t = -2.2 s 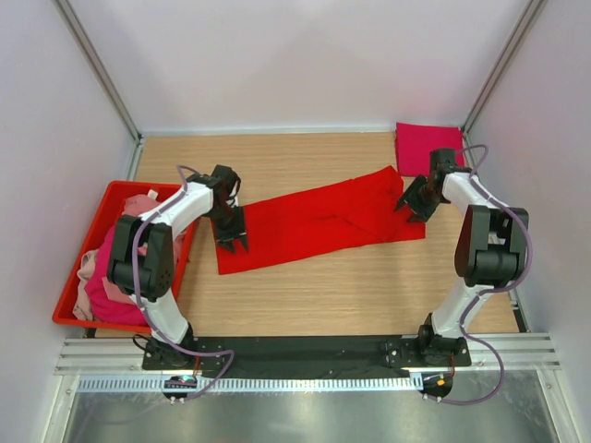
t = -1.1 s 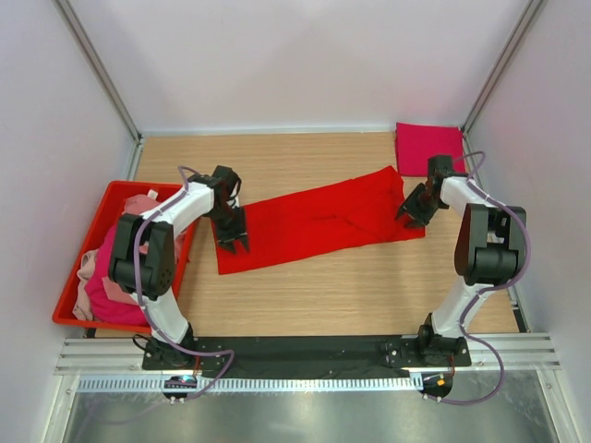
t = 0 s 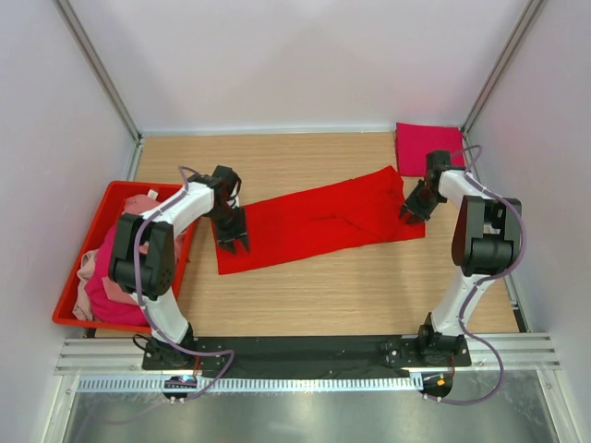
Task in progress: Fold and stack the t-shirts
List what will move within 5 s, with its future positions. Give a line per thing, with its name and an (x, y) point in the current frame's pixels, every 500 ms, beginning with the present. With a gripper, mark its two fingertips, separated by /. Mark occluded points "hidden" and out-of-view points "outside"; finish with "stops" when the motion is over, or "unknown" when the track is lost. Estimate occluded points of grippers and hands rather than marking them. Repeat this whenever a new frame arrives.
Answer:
robot's left gripper: (238, 253)/(248, 250) (238, 254)/(248, 251) (238, 254)/(248, 251) (238, 254)/(248, 251) (238, 255)/(248, 252) (238, 255)/(248, 252) (241, 248)/(253, 245) (260, 232)/(272, 227) (273, 232)/(285, 228) (292, 227)/(304, 224) (314, 221)/(327, 220)
robot's right gripper: (401, 218)/(407, 222) (399, 213)/(399, 213) (381, 195)/(381, 195) (364, 179)/(364, 179) (353, 178)/(354, 179) (351, 174)/(351, 174) (353, 184)/(354, 184) (365, 187)/(365, 187) (379, 219)/(380, 220) (389, 218)/(392, 221) (400, 209)/(410, 217)

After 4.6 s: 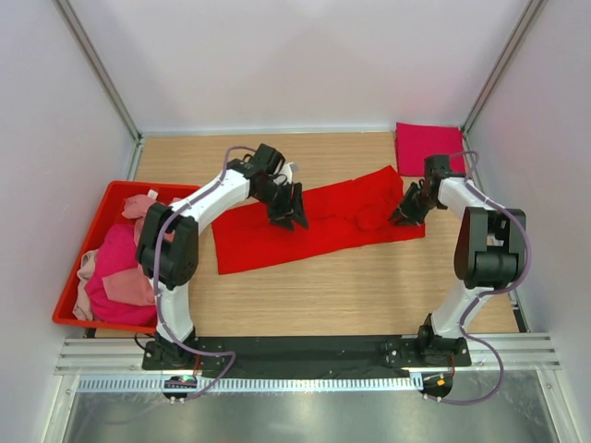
robot's left gripper: (296, 230)/(308, 227) (324, 220)/(337, 218) (342, 227)/(355, 222) (357, 228)/(368, 223) (365, 220)/(367, 220) (370, 217)/(371, 217) (370, 215)/(372, 214) (368, 212)/(369, 211) (358, 200)/(358, 200) (349, 189)/(349, 189) (343, 192)/(344, 191)
robot's right gripper: (391, 220)/(395, 224) (402, 208)/(413, 217) (403, 210)/(413, 218) (404, 209)/(414, 218) (403, 209)/(413, 218) (402, 214)/(411, 221) (401, 219)/(405, 222) (402, 216)/(402, 216) (399, 186)/(399, 186) (386, 180)/(386, 180) (378, 166)/(378, 166)

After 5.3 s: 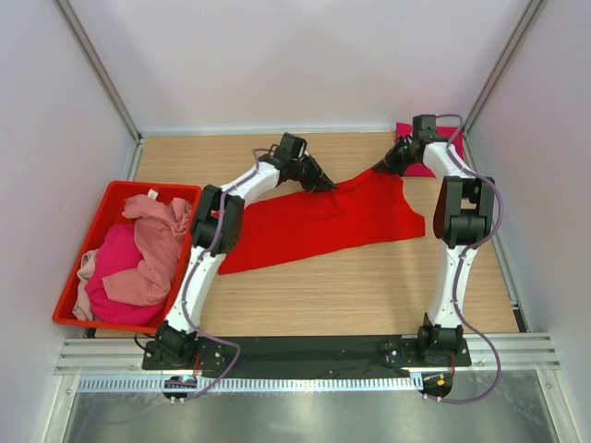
red t-shirt: (319, 221) (319, 221) (319, 221) (319, 221) (319, 221) (319, 221) (317, 221) (315, 221) (315, 221) (309, 219) (301, 213)
robot's left gripper: (337, 189)/(338, 188) (337, 197)/(338, 196) (341, 209)/(342, 208) (339, 218)/(344, 213) (336, 207)/(340, 205) (343, 210)/(345, 209) (338, 211)/(340, 210) (331, 190)/(338, 186) (281, 207)/(291, 207) (257, 213)/(266, 212) (247, 219)/(260, 218)
robot's right gripper: (374, 170)/(374, 170) (379, 181)/(379, 181) (387, 188)/(387, 188) (390, 197)/(392, 199) (381, 182)/(384, 184) (359, 186)/(359, 186) (362, 181)/(362, 181) (374, 159)/(382, 167) (356, 196)/(380, 214) (354, 196)/(374, 212) (336, 166)/(361, 169)

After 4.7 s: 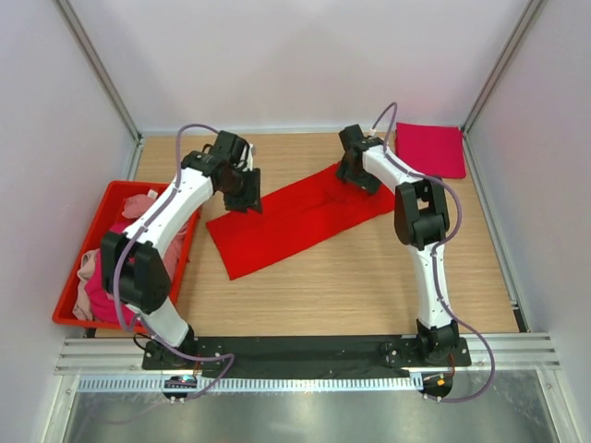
red t-shirt: (303, 216) (300, 210) (299, 203) (305, 197) (321, 214) (335, 228) (335, 229) (330, 227) (319, 222) stops
robot's left gripper: (248, 212)/(261, 211) (250, 227)/(264, 226) (237, 212)/(253, 211) (195, 196)/(212, 190) (194, 206)/(212, 201) (208, 216)/(227, 212) (215, 219)/(234, 215) (218, 224)/(237, 221) (236, 237)/(251, 236) (261, 264)/(275, 262) (276, 293)/(286, 291)
robot's right gripper: (347, 183)/(370, 194) (330, 155)/(355, 155) (305, 145)/(334, 145) (254, 215)/(282, 216) (270, 240)/(297, 237) (323, 258)/(354, 253) (322, 158)/(350, 163) (315, 173)/(339, 173) (300, 165)/(325, 167) (354, 217)/(382, 219) (364, 283)/(386, 285)

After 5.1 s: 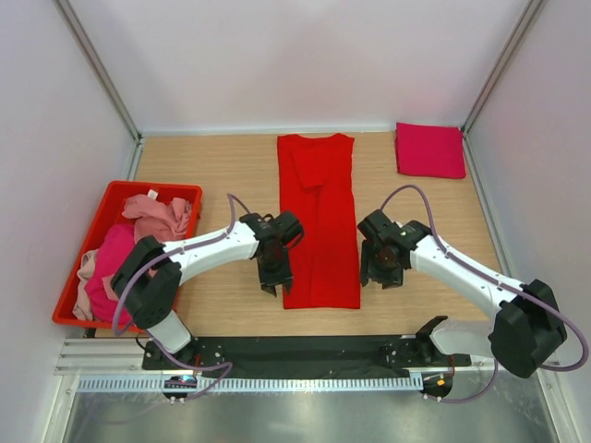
robot's left gripper: (277, 294)/(287, 292) (279, 299)/(288, 297) (282, 303)/(291, 301) (285, 299)/(293, 297) (287, 298)/(292, 297) (287, 298)/(290, 297) (288, 298)/(289, 298) (285, 299)/(285, 299) (280, 304)/(280, 304) (277, 306)/(281, 305) (276, 308)/(290, 304)
robot's right gripper: (364, 284)/(382, 287) (355, 293)/(372, 296) (355, 295)/(371, 298) (353, 297)/(367, 299) (353, 297)/(362, 298) (355, 298)/(361, 299) (357, 299)/(358, 299) (362, 296)/(362, 296) (367, 304)/(367, 304) (367, 306)/(367, 306) (364, 306)/(374, 307)

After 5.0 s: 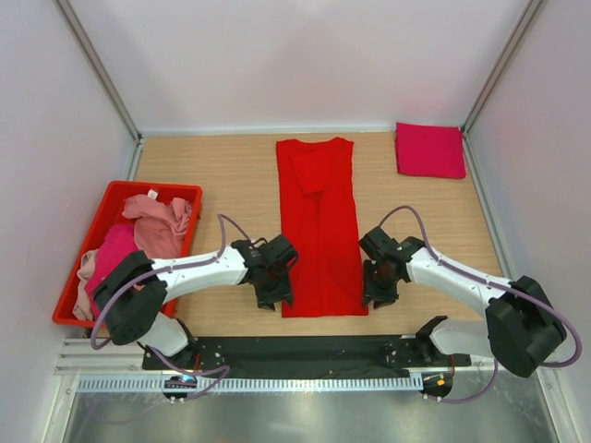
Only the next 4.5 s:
red t-shirt: (319, 230) (319, 230) (319, 230) (319, 232) (319, 233) (319, 234) (319, 234) (319, 233) (318, 222) (318, 203)
robot's left gripper: (276, 308)/(290, 304) (283, 311)/(292, 309) (287, 311)/(287, 311) (283, 313)/(283, 313) (281, 316)/(281, 316) (273, 317)/(286, 313) (282, 318)/(290, 316) (285, 318)/(285, 318) (290, 277)/(290, 277) (286, 224)/(286, 224)
robot's right gripper: (364, 305)/(374, 307) (360, 305)/(372, 307) (367, 307)/(367, 307) (369, 311)/(369, 311) (367, 313)/(367, 313) (364, 314)/(372, 316) (360, 316)/(366, 318) (363, 318)/(363, 318) (360, 278)/(360, 278) (355, 220)/(355, 220)

